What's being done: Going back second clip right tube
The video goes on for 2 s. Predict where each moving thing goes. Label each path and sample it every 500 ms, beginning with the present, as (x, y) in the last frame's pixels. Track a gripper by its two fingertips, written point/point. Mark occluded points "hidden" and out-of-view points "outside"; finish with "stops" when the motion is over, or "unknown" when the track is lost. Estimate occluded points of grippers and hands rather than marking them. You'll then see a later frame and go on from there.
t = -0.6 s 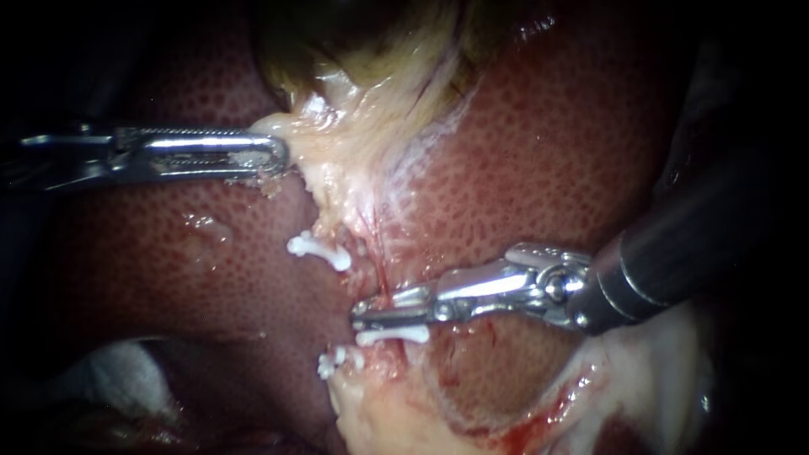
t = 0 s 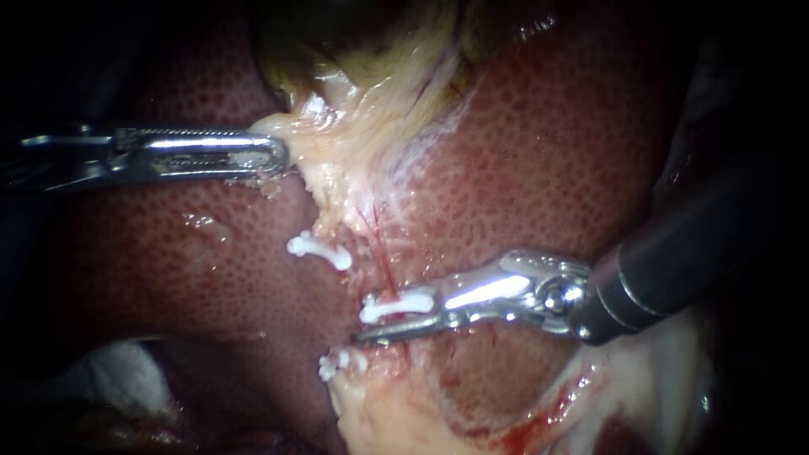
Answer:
white surgical clip: (319, 250) (319, 250) (321, 251) (336, 253) (351, 255)
left gripper: (286, 149)/(286, 161) (284, 149)/(284, 161) (286, 152)/(286, 164) (311, 164)/(312, 178) (343, 176)/(346, 192)
right gripper: (367, 300)/(355, 337) (393, 274)/(369, 325) (465, 243)/(465, 303) (494, 226)/(498, 292) (494, 226)/(498, 292)

